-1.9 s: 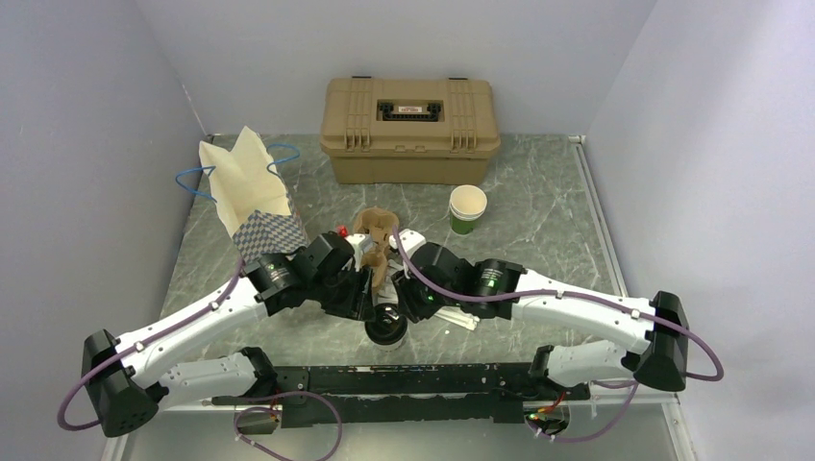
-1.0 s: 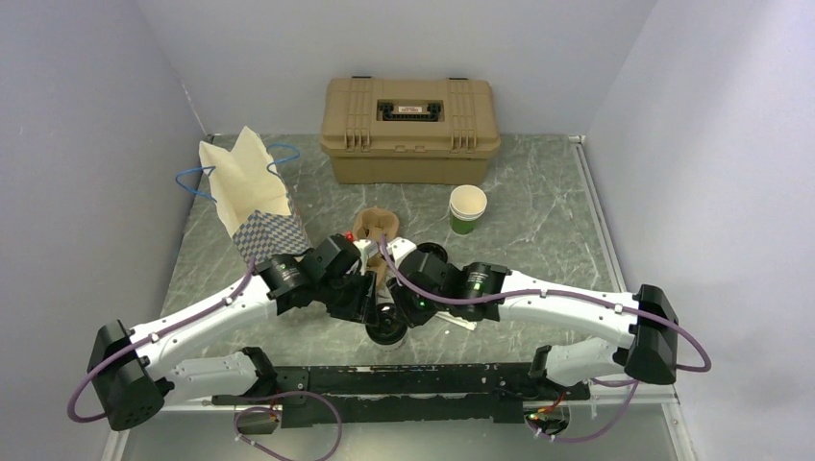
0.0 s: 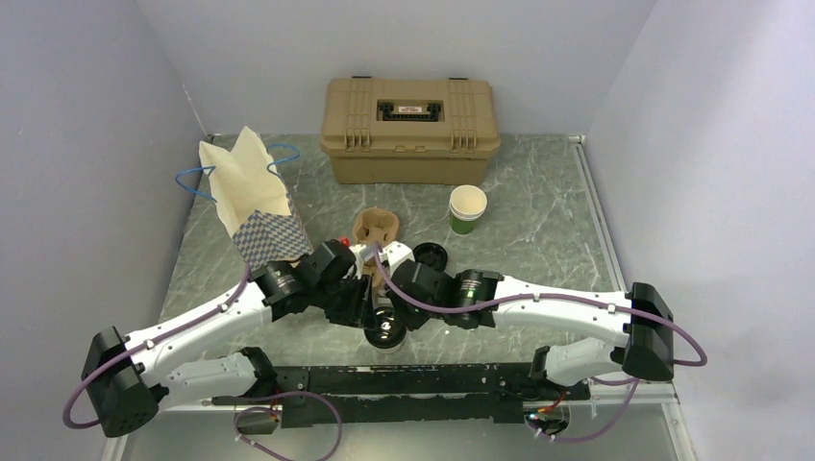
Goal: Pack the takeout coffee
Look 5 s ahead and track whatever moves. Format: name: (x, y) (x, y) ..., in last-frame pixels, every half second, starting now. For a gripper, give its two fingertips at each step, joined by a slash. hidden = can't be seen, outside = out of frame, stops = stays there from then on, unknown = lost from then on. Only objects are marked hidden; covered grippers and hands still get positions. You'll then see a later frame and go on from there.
robot's left gripper: (364, 325)/(376, 327) (364, 327)/(375, 328) (364, 327)/(374, 327) (368, 323)/(378, 324) (370, 322)/(380, 323) (366, 325)/(381, 326) (365, 310)/(389, 313) (376, 298)/(396, 302) (387, 300)/(404, 304) (384, 308)/(400, 311) (375, 311)/(391, 314)
robot's right gripper: (396, 318)/(398, 316) (397, 320)/(399, 318) (396, 318)/(398, 316) (397, 317)/(402, 314) (398, 323)/(411, 312) (417, 353)/(430, 340) (407, 354)/(421, 341) (406, 359)/(418, 346) (404, 357)/(415, 347) (405, 353)/(416, 344) (405, 345)/(416, 336)

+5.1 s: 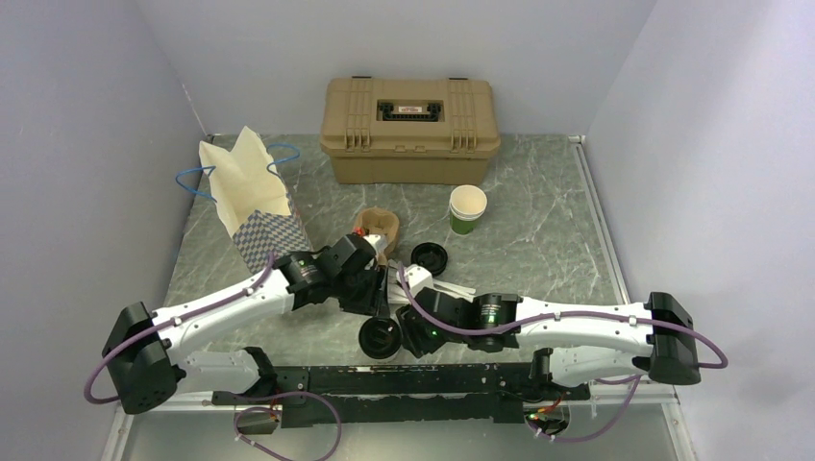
robot's left gripper: (372, 312)/(389, 314) (362, 309)/(382, 312) (349, 312)/(368, 313) (338, 317)/(358, 317) (341, 316)/(361, 317) (341, 317)/(361, 317) (343, 317)/(362, 318) (344, 318)/(363, 319) stops
robot's right gripper: (404, 343)/(415, 334) (408, 340)/(420, 330) (403, 338)/(417, 327) (391, 339)/(404, 328) (391, 340)/(402, 332) (391, 331)/(399, 325) (396, 320)/(404, 315) (386, 323)/(393, 317) stops

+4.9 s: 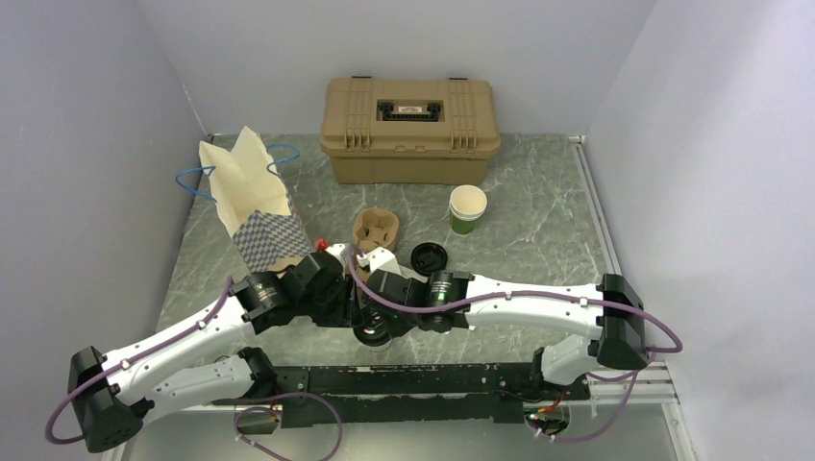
robot's left gripper: (348, 321)/(363, 321) (349, 321)/(363, 321) (349, 322)/(363, 322) (347, 323)/(362, 324) (348, 323)/(362, 324) (349, 317)/(364, 318) (348, 307)/(367, 309) (318, 284)/(351, 288) (290, 274)/(330, 280) (246, 250)/(292, 252) (222, 209)/(275, 208)
robot's right gripper: (386, 325)/(391, 321) (386, 326)/(391, 323) (388, 328)/(392, 325) (387, 328)/(391, 325) (385, 324)/(388, 322) (387, 321)/(390, 318) (378, 325)/(394, 310) (365, 340)/(390, 312) (361, 345)/(387, 315) (357, 310)/(384, 282) (372, 274)/(401, 249)

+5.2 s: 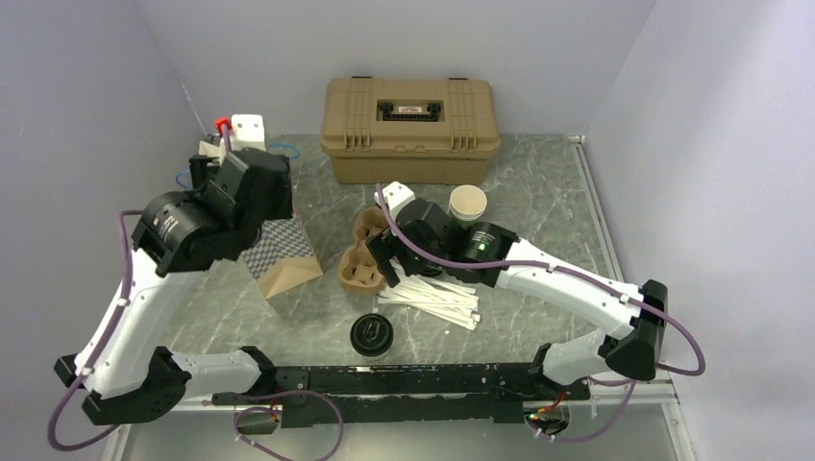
checkered paper bag with blue handles: (260, 215) (260, 215) (261, 215) (264, 215) (267, 214) (265, 188) (252, 186) (259, 186) stops
robot's left gripper: (225, 194)/(275, 192) (200, 200)/(242, 189) (210, 213)/(240, 200) (227, 209)/(239, 204) (238, 203)/(238, 203) (229, 183)/(229, 183) stops
robot's right gripper: (380, 268)/(410, 244) (389, 272)/(418, 249) (387, 279)/(414, 256) (388, 279)/(415, 256) (384, 274)/(411, 252) (370, 260)/(391, 239) (359, 276)/(372, 259) (354, 284)/(364, 271) (354, 287)/(359, 279) (355, 286)/(358, 282) (354, 277)/(355, 274)

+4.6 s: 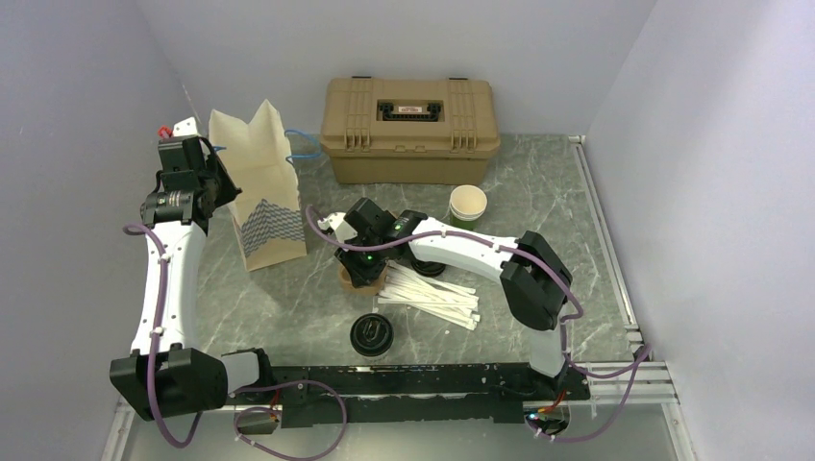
brown pulp cup carrier: (369, 250) (368, 252) (367, 254) (367, 254) (366, 254) (364, 257) (359, 261) stops
robot's right gripper: (355, 286)/(357, 282) (352, 271)/(354, 269) (351, 269)/(352, 267) (355, 251)/(355, 251) (350, 264)/(350, 263) (348, 276)/(349, 275) (344, 293)/(345, 291) (343, 299)/(350, 285) (356, 276)/(368, 253) (358, 273)/(371, 248) (358, 276)/(368, 257)

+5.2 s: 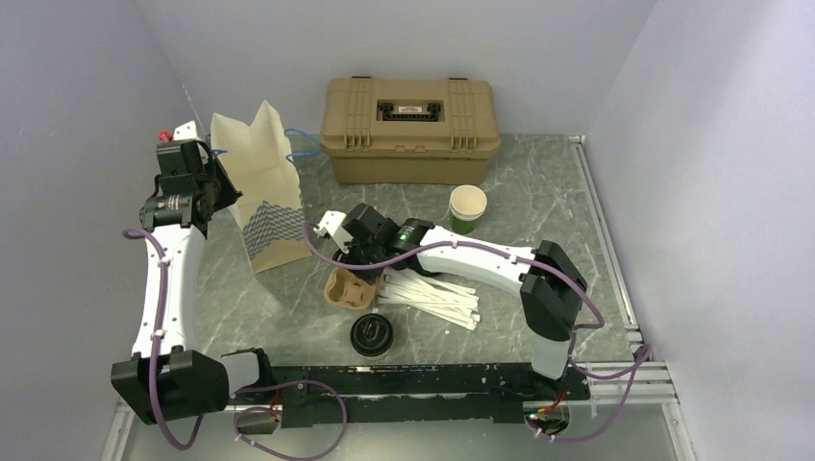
checkered paper bag with blue handles: (262, 188) (266, 187) (272, 177) (283, 170) (297, 170) (306, 169) (307, 168) (309, 167) (312, 171) (316, 177) (315, 181)
brown pulp cup carrier: (362, 266) (362, 265) (369, 249) (372, 244) (367, 242) (334, 231) (320, 223) (325, 212) (319, 197) (313, 183) (313, 187)
robot's left gripper: (233, 191)/(233, 191) (235, 190)/(235, 190) (240, 180)/(240, 180) (250, 172)/(250, 172) (270, 182)/(270, 182) (282, 185)/(282, 185) (281, 185)/(281, 185) (282, 185)/(282, 185) (286, 188)/(286, 188) (287, 189)/(287, 189) (285, 182)/(285, 182)
robot's right gripper: (358, 275)/(365, 262) (360, 268)/(361, 266) (370, 247)/(371, 246) (395, 238)/(396, 237) (383, 240)/(383, 238) (335, 234)/(336, 231) (319, 229)/(320, 226) (330, 210)/(331, 208) (318, 192)/(318, 190) stops

